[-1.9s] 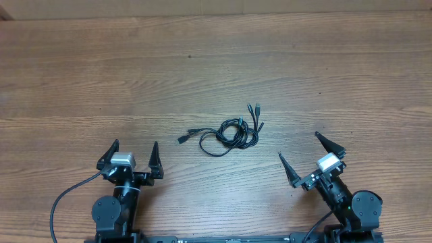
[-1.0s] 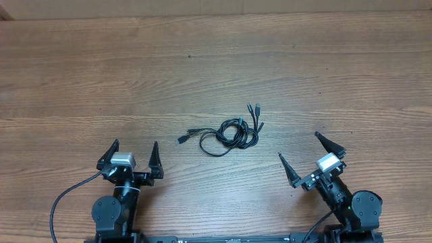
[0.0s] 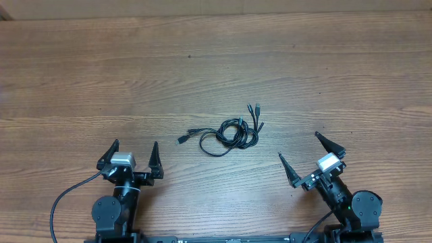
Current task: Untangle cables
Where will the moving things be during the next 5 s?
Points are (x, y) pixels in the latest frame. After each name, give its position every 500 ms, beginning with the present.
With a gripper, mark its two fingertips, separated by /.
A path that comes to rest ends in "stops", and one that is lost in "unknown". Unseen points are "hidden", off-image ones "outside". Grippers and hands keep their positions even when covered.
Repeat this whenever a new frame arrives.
robot's left gripper: (119, 141)/(155, 143) (120, 141)/(155, 143) (120, 141)/(155, 143) (120, 141)/(155, 143) (120, 141)/(155, 143) (120, 141)/(155, 143) (123, 143)/(159, 147) (117, 138)/(157, 145) (129, 116)/(165, 129) (157, 104)/(187, 124) (193, 109)/(216, 131)

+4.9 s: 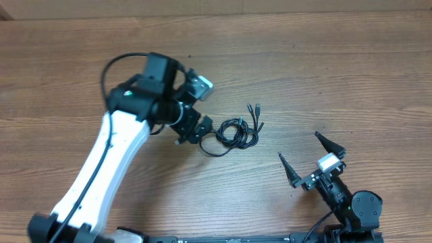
robot's left gripper: (187, 108)/(212, 130) (205, 111)/(226, 132) (210, 104)/(230, 125) (211, 110)/(228, 129) (213, 116)/(230, 133) (214, 111)/(229, 127) (219, 112)/(232, 127) (222, 112)/(231, 123) (221, 114)/(230, 125) (223, 118)/(229, 125) (227, 124)/(228, 124)

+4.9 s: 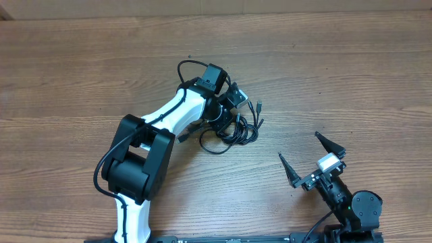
tangled black cable bundle: (231, 131) (229, 125) (228, 122) (227, 123) (226, 124) (227, 125) (227, 120) (227, 107) (232, 94) (234, 95) (242, 95)
robot's left gripper: (228, 123)/(228, 123) (225, 120)/(226, 120) (212, 118)/(212, 118) (212, 119)/(212, 119) (212, 118)/(212, 117) (213, 119)/(213, 119) (213, 117)/(213, 117) (216, 97)/(216, 97) (222, 83)/(222, 83) (223, 83)/(223, 83) (234, 86)/(234, 86)
robot's right gripper: (282, 155)/(314, 134) (282, 155)/(314, 134) (282, 155)/(314, 134) (282, 155)/(314, 134) (276, 162)/(302, 140) (287, 157)/(316, 138) (284, 138)/(312, 127) (266, 131)/(278, 121) (263, 107)/(269, 118) (255, 112)/(258, 117) (244, 110)/(248, 115)

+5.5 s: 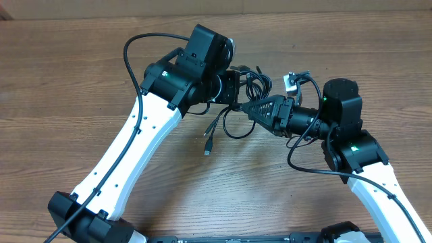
tangled black cable bundle: (245, 99) (237, 99) (242, 98) (251, 101) (248, 101) (246, 101) (245, 101) (236, 99) (230, 98) stops
robot's left gripper: (234, 90)/(234, 90) (229, 88)/(229, 88) (233, 86)/(233, 86) (241, 90)/(241, 90) (236, 91)/(237, 91) (236, 91)/(236, 91) (235, 91)/(235, 91) (232, 93)/(232, 93) (221, 89)/(221, 89) (222, 87)/(222, 87) (214, 91)/(215, 91)
robot's right gripper: (244, 108)/(249, 113) (253, 95)/(262, 104) (254, 97)/(260, 104) (254, 98)/(259, 104) (256, 100)/(258, 103) (257, 101)/(257, 101) (257, 101)/(257, 102) (259, 105)/(259, 105) (261, 102)/(264, 103) (257, 98)/(265, 107) (252, 100)/(255, 105)

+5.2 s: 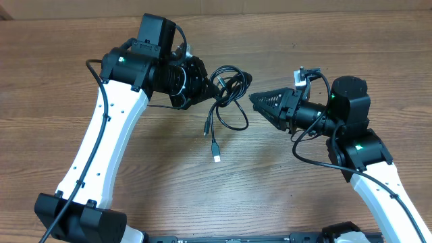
tangled black cable bundle: (227, 99) (229, 102) (226, 108) (221, 84) (216, 81) (215, 80) (216, 81) (216, 81) (215, 83) (215, 85) (216, 89)
robot's left gripper: (218, 91)/(218, 91) (220, 94)/(220, 94) (220, 94)/(221, 94) (214, 74)/(215, 74) (211, 70)/(212, 70) (212, 70)/(212, 70) (212, 70)/(212, 71) (212, 71)/(212, 71) (212, 74)/(212, 74) (211, 74)/(212, 74) (211, 78)/(211, 79)
robot's right gripper: (251, 100)/(254, 105) (251, 100)/(253, 105) (250, 100)/(254, 106) (247, 104)/(257, 104) (245, 107)/(258, 102) stops

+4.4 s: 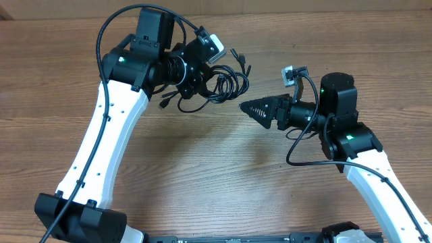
tangled black cable bundle: (215, 84) (215, 86) (217, 101) (195, 94) (207, 100) (219, 104) (224, 106) (227, 116) (229, 126) (223, 149) (209, 151)
robot's left gripper: (211, 74)/(212, 74) (211, 76)/(211, 76) (212, 87)/(212, 87) (184, 79)/(184, 79) (200, 86)/(201, 87) (215, 90)/(215, 91) (209, 81)/(223, 102) (210, 78)/(222, 105) (215, 74)/(219, 109) (235, 101)/(234, 108) (199, 69)/(212, 99)
robot's right gripper: (243, 107)/(255, 103) (243, 107)/(255, 103) (244, 102)/(257, 103) (245, 100)/(258, 103) (243, 99)/(254, 100) (246, 100)/(249, 100) (247, 101)/(247, 100) (246, 103)/(246, 103) (243, 113)/(243, 112) (242, 118)/(243, 116) (241, 122)/(249, 109)

